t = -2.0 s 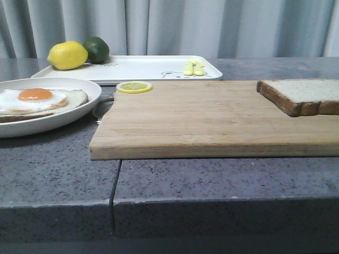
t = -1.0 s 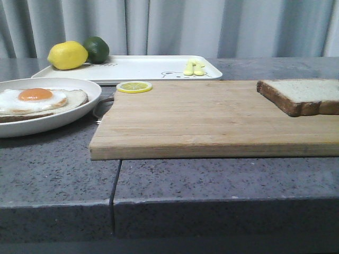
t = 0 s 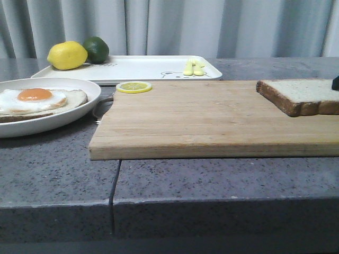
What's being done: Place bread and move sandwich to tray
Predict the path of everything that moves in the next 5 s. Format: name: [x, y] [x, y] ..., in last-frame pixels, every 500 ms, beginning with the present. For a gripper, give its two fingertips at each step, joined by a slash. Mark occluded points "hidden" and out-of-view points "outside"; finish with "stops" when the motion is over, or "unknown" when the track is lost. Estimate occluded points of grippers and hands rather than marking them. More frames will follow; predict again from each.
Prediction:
plain bread slice: [306, 96] [309, 85] [293, 57] [185, 3] [95, 11] [60, 41] [25, 70] [25, 79] [27, 85] stops
robot's right gripper: outside outside outside outside outside [50, 24]/[58, 34] [50, 49]/[58, 58] [49, 53]/[67, 71] [54, 50]/[77, 74] outside/[118, 8] outside

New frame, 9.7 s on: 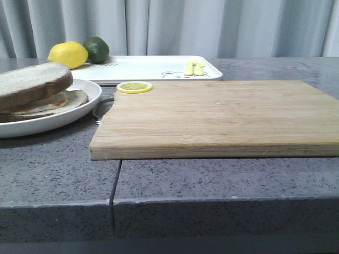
plain bread slice: [28, 86] [28, 86] [28, 86] [31, 87] [31, 87] [30, 80] [29, 47] [27, 14] [48, 1] [89, 4] [115, 22]
round white plate: [38, 108] [38, 108] [38, 108] [38, 108] [38, 108] [38, 101] [39, 63] [40, 26] [57, 12] [94, 14] [120, 36]
fried egg: [32, 101] [32, 101] [32, 101] [32, 101] [32, 101] [32, 94] [35, 56] [37, 18] [57, 5] [94, 10] [119, 31]
egg-topped bread slice: [38, 107] [38, 107] [38, 107] [38, 107] [38, 107] [39, 99] [41, 62] [43, 25] [61, 10] [98, 13] [122, 35]
robot's left gripper: outside outside outside outside outside outside outside outside outside outside [98, 24]/[98, 24]

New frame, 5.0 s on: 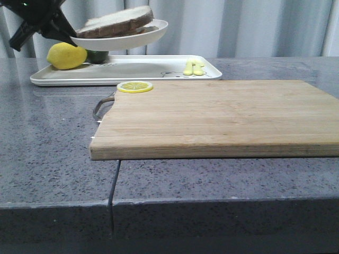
plain bread slice: [115, 22] [118, 42] [118, 51] [121, 51] [121, 53] [121, 55] stops
round white plate: [120, 36] [122, 55] [121, 62] [125, 63] [124, 64] stops
fried egg: [119, 31] [120, 50] [120, 59] [123, 59] [123, 61] [123, 63] stops
egg-topped bread slice: [122, 35] [124, 53] [123, 62] [127, 62] [127, 64] [126, 66] stops
robot's left gripper: [98, 24]/[98, 24] [101, 43]/[102, 42] [102, 51]/[102, 50] [106, 50]/[107, 50] [104, 53]/[105, 52] [104, 53]/[105, 52] [101, 54]/[109, 45] [97, 47]/[107, 38] [79, 12]/[89, 3] outside outside

